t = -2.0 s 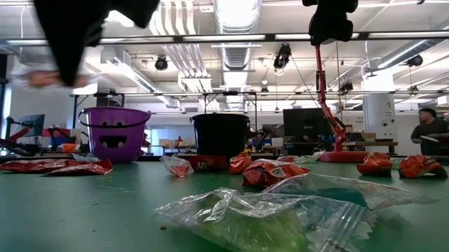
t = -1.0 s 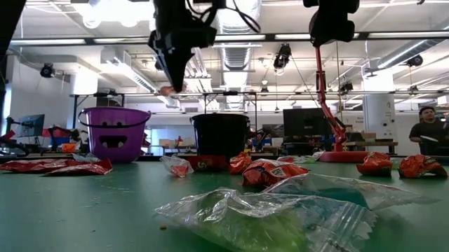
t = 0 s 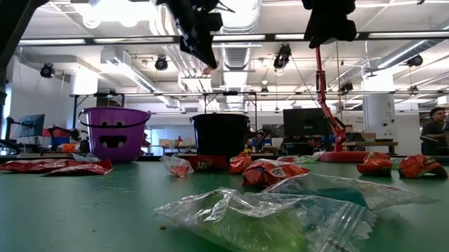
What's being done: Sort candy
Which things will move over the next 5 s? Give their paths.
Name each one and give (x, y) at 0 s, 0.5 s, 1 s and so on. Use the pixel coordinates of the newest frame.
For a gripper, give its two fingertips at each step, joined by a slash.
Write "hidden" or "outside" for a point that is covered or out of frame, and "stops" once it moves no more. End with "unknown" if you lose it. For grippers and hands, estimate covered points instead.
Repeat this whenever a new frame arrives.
pink candy in clear wrapper: (208, 70) (206, 90) hidden hidden hidden hidden hidden hidden hidden hidden hidden
robot's left gripper: (214, 67)/(214, 67) (212, 87)/(212, 87) (212, 106)/(212, 106) (217, 109)/(217, 107) (196, 92)/(195, 87) (176, 67)/(175, 60) (150, 50)/(148, 42) (129, 48)/(127, 41) stops
robot's right gripper: (306, 38)/(310, 46) (302, 38)/(307, 46) (298, 36)/(303, 44) (293, 46)/(300, 53) (293, 47)/(299, 54) (294, 48)/(299, 54) (290, 63)/(295, 70) (257, 59)/(263, 73) (246, 95)/(255, 108) (241, 125)/(251, 136) (236, 140)/(245, 150)

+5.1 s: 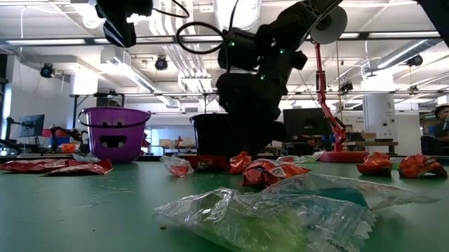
orange wrapped candy: (241, 163) (240, 149) (240, 136) (221, 79) (222, 63) (229, 58) (233, 54) (232, 50) (230, 46) (229, 47) (227, 49)
robot's left gripper: (127, 45)/(126, 40) (127, 45)/(126, 40) (125, 50)/(124, 45) (131, 62)/(131, 57) (154, 59)/(154, 53) (190, 41)/(192, 32) (216, 59)/(219, 50) (225, 56)/(226, 45) (230, 54)/(232, 43) (233, 53)/(234, 50) (233, 51)/(233, 50)
robot's right gripper: (234, 145)/(244, 154) (239, 155)/(243, 159) (243, 132)/(244, 132) (223, 69)/(223, 69) (225, 58)/(225, 58) (229, 53)/(229, 53) (235, 53)/(235, 53) (233, 46)/(233, 46) (232, 43)/(232, 43) stops

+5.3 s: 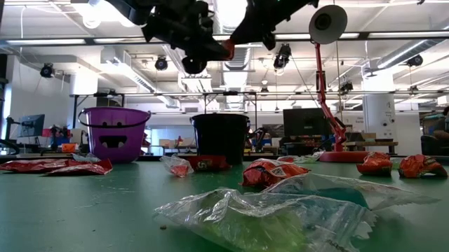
orange wrapped candy: (227, 50) (193, 61) (160, 73) (126, 85) hidden hidden hidden hidden hidden hidden hidden
robot's left gripper: (228, 56)/(228, 56) (186, 70)/(186, 70) (142, 84)/(142, 84) (116, 90)/(117, 90) (112, 97)/(113, 98) (111, 97)/(112, 97) (115, 78)/(116, 74) (97, 73)/(99, 69) (64, 112)/(70, 110) (65, 135)/(73, 133) (47, 152)/(61, 150)
robot's right gripper: (232, 39)/(234, 43) (243, 31)/(245, 37) (258, 32)/(260, 38) (261, 34)/(264, 41) (269, 31)/(271, 38) (277, 17)/(279, 24) (273, 25)/(276, 32) (272, 27)/(274, 34) (285, 34)/(286, 40) (287, 35)/(288, 42) (289, 31)/(290, 39)

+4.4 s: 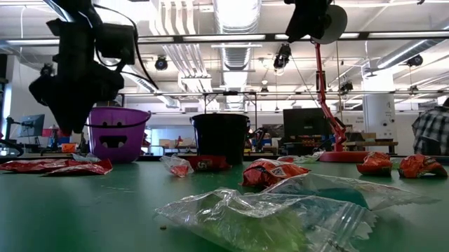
red candy packet: (38, 166) (38, 166) (34, 162) (42, 160) (65, 137) (116, 84) (153, 52) (180, 34) (199, 22) (204, 19) (210, 23)
robot's left gripper: (67, 135)/(75, 133) (49, 148)/(63, 146) (31, 173)/(45, 175) (44, 171)/(45, 171) (72, 145)/(72, 145) (124, 92)/(124, 92) (163, 52)/(163, 52) (189, 37)/(189, 37) (209, 22)/(209, 22) (214, 16)/(214, 16) (220, 21)/(220, 21)
robot's right gripper: (287, 35)/(288, 42) (289, 32)/(289, 40) (290, 28)/(291, 36) (291, 26)/(292, 35) (291, 26)/(291, 35) (291, 23)/(291, 32) (281, 16)/(283, 26) outside/(256, 7) (219, 10)/(225, 25) (208, 4)/(214, 20) (214, 18)/(215, 20)

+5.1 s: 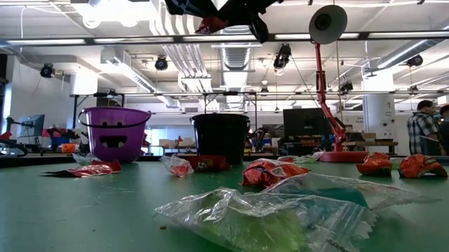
red candy packet: (212, 24) (223, 17) (244, 12) (301, 8) hidden hidden hidden hidden hidden hidden hidden
robot's left gripper: (220, 21)/(220, 21) (212, 23)/(213, 22) (197, 32)/(198, 31) (190, 36)/(191, 36) (189, 37)/(190, 37) (189, 37)/(190, 37) (189, 37)/(190, 37) (190, 38)/(191, 38) (187, 43)/(189, 42) (222, 60)/(229, 52) (264, 76)/(273, 66)
robot's right gripper: (215, 20)/(215, 21) (224, 14)/(224, 15) (251, 5)/(251, 6) outside outside outside outside outside outside/(333, 2) (329, 4)/(335, 6) (336, 5)/(340, 6)

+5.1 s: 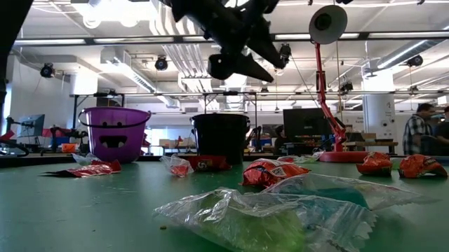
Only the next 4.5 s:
orange wrapped candy: (375, 165) (375, 165) (375, 165) (375, 165) (374, 164) (370, 160) (354, 162) (344, 144) (334, 125) (290, 94)
robot's left gripper: (272, 79)/(281, 68) (313, 98)/(325, 86) (333, 125)/(348, 117) (360, 117)/(377, 105) (375, 143)/(394, 131) (368, 159)/(387, 150) (355, 170)/(373, 164) (360, 162)/(361, 161) (335, 124)/(336, 124) (291, 95)/(292, 95)

